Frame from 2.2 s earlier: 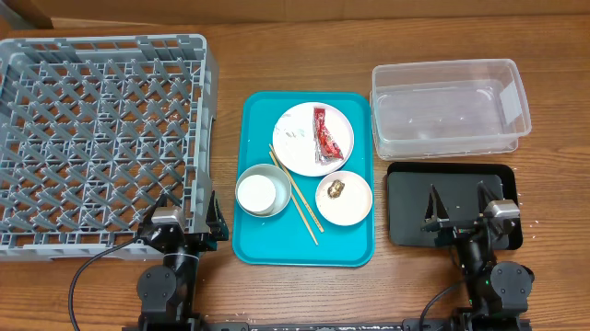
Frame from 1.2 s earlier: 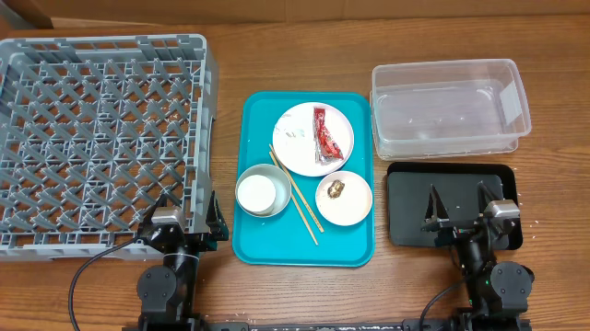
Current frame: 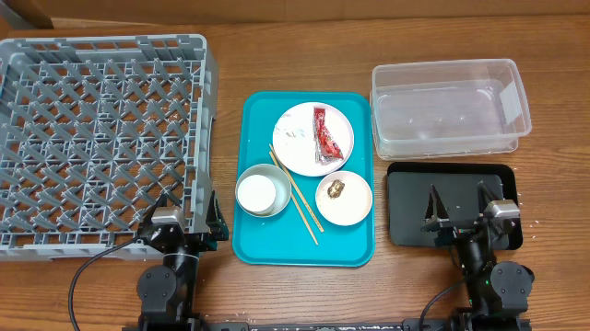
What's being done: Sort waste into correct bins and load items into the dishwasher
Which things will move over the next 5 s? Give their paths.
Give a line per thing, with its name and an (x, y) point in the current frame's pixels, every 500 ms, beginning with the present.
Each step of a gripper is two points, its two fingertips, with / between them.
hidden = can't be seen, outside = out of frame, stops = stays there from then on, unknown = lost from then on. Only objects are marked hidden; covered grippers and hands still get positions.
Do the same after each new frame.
red wrapper: (325, 134) (325, 134) (325, 134) (325, 134) (325, 134) (325, 134) hidden hidden hidden (431, 121) (433, 121)
robot's left gripper: (166, 196)/(213, 193) (163, 198)/(211, 194) (155, 190)/(206, 183) (161, 196)/(211, 187) stops
robot's right gripper: (432, 186)/(479, 184) (434, 184)/(479, 183) (430, 153)/(476, 147) (385, 123)/(426, 117) (331, 111)/(368, 100) (312, 144)/(342, 137) (323, 153)/(326, 152) (357, 90)/(357, 90) (406, 94)/(418, 99) (324, 99)/(347, 100) (289, 138)/(313, 134)

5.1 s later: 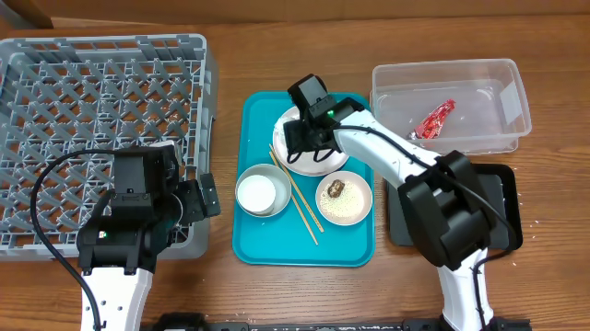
crumpled white napkin: (293, 133) (295, 133) (369, 78) (399, 94) (407, 116) stops
pink bowl: (344, 198) (344, 198) (344, 198) (344, 198) (344, 198) (344, 198) (344, 198) (344, 198) (347, 202) (364, 192) (387, 179)
robot's right gripper: (290, 141)/(314, 138) (310, 149)/(310, 149) (385, 83)/(385, 83) (410, 94)/(432, 101) (417, 115)/(444, 121) (334, 186)/(363, 178) (309, 204)/(328, 198) (315, 210)/(326, 207) (322, 214)/(325, 213) (326, 207)/(326, 207) (374, 167)/(374, 167)

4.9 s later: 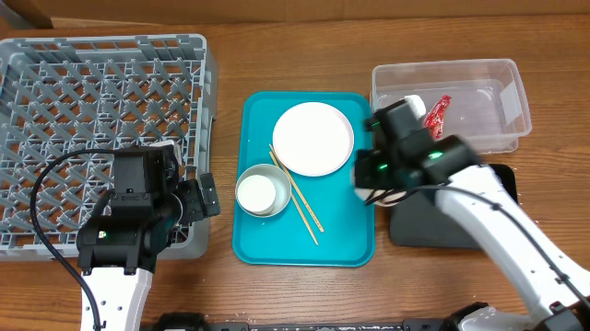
pink bowl: (381, 180) (414, 175) (429, 172) (443, 170) (449, 170) (435, 175) (414, 184) (412, 181) (393, 159) (346, 130) (320, 128)
white rice: hidden (421, 181) (426, 190) (431, 198) (439, 201) stops
brown food scrap: hidden (420, 176) (427, 187) (433, 198) (435, 202) (435, 202) (435, 202) (435, 202) (435, 202) hidden hidden
robot's right gripper: (361, 172)/(362, 172) (406, 162)/(406, 162) (418, 166)/(418, 166) (453, 156)/(453, 156) (463, 156)/(463, 156) (444, 164)/(444, 164) (414, 173)/(413, 173) (415, 176)/(415, 176) (388, 170)/(388, 170) (325, 130)/(325, 130) (304, 147)/(304, 147)

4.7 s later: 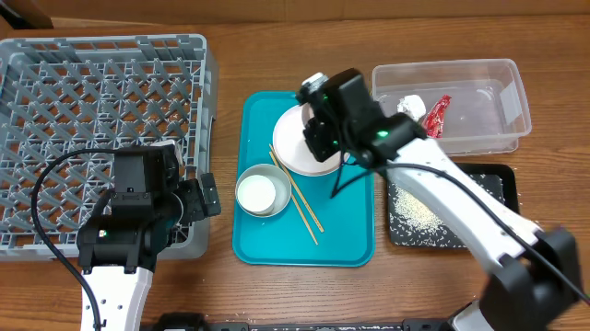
pink bowl: (327, 118) (315, 134) stops
white cup: (256, 193) (256, 193) (256, 193) (265, 184) (275, 176) (276, 157) (277, 139) (277, 136) (277, 137) (233, 144) (177, 154)
robot's left gripper: (165, 197)/(214, 187) (165, 197)/(214, 188) (165, 197)/(214, 188) (165, 198)/(214, 188) (165, 198)/(214, 188) (222, 152)/(260, 153) (273, 134)/(288, 156) (282, 137)/(291, 159) (282, 133)/(291, 156) (283, 135)/(290, 153) (251, 144)/(268, 149)
robot's right gripper: (309, 129)/(309, 129) (300, 152)/(306, 149) (280, 155)/(295, 148) (268, 192)/(279, 187) (295, 169)/(296, 169) (317, 132)/(318, 132) (298, 138)/(298, 138) (296, 141)/(296, 141) (297, 143)/(297, 143) (296, 142)/(299, 144) (353, 145)/(369, 150)

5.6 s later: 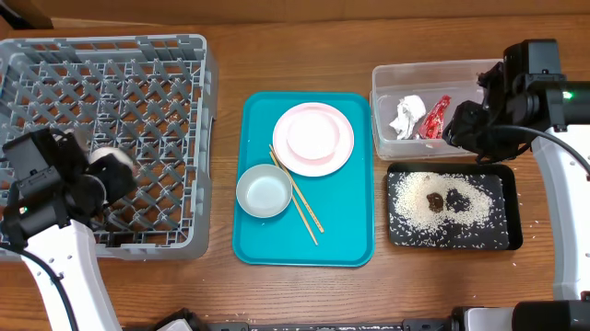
white cup: (111, 165) (117, 191) (120, 198) hidden (120, 198) stops
grey bowl: (264, 190) (264, 190) (264, 190) (264, 190) (262, 186) (254, 166) (200, 125) (162, 120) (146, 134) (139, 147) (137, 153)
robot's left gripper: (101, 190)/(126, 173) (101, 206)/(125, 189) (102, 192)/(142, 163) (232, 156)/(278, 161) (283, 197)/(296, 201) (287, 192)/(287, 192) (213, 114)/(213, 114) (175, 116)/(175, 116) (147, 137)/(148, 135) (128, 160)/(138, 138) (205, 124)/(239, 127)
robot's right gripper: (445, 137)/(466, 143) (445, 137)/(467, 144) (444, 140)/(468, 147) (442, 139)/(471, 148) (442, 140)/(471, 149) (442, 142)/(471, 151) (441, 142)/(472, 151) (441, 143)/(472, 152) stops

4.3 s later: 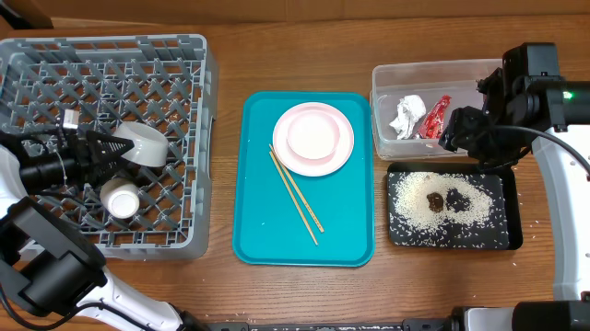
pink bowl: (313, 134) (313, 134) (313, 134) (313, 134) (313, 134) (283, 106) (235, 77) (177, 80) (154, 90) (144, 105) (143, 109)
grey bowl: (140, 144) (138, 150) (136, 155) stops
robot's left gripper: (127, 161)/(134, 142) (152, 132)/(177, 124) (287, 123)/(321, 142) (315, 150)/(334, 164) (317, 158)/(319, 159) (314, 153)/(315, 153) (243, 77)/(243, 77) (172, 74)/(173, 74) (142, 85)/(142, 85) (111, 118)/(107, 94) (118, 114)/(147, 93)
robot's right gripper: (441, 143)/(472, 152) (438, 142)/(475, 153) (437, 143)/(478, 156) (437, 144)/(479, 157) (437, 144)/(479, 157) (437, 145)/(479, 158) (437, 145)/(479, 158) (437, 145)/(479, 158) (437, 147)/(479, 160) (437, 147)/(479, 160) (441, 151)/(487, 164)

